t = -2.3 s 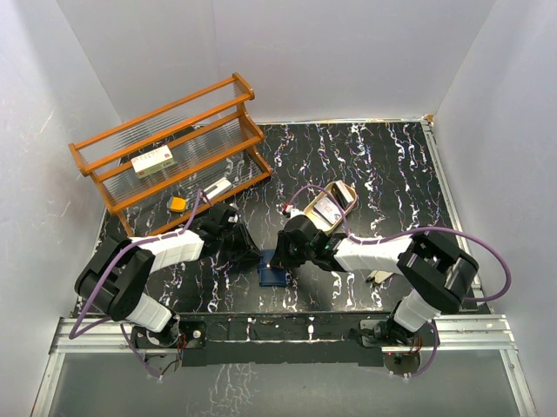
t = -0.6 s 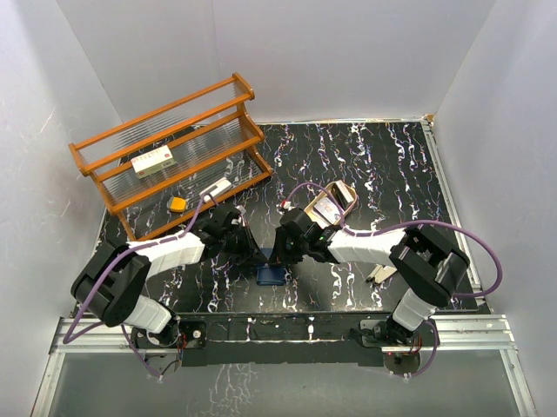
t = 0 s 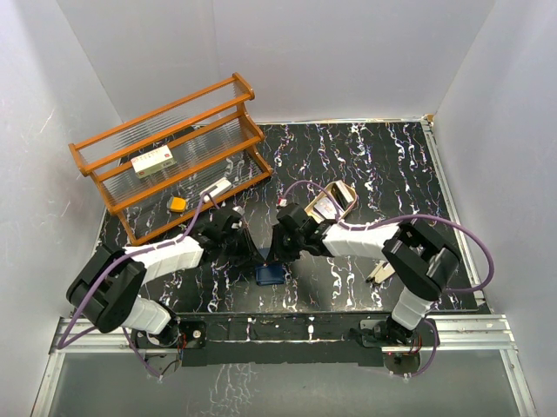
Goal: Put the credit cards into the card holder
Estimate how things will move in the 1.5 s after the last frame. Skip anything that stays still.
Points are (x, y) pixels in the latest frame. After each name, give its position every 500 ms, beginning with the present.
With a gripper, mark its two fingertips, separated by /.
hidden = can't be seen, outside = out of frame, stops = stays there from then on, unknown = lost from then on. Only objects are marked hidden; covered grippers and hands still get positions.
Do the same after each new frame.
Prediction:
robot's left gripper: (263, 262)/(264, 261) (261, 262)/(262, 262) (251, 245)/(260, 242) (224, 208)/(253, 199)
robot's right gripper: (267, 262)/(269, 263) (267, 261)/(270, 261) (275, 257)/(288, 255) (276, 209)/(308, 204)

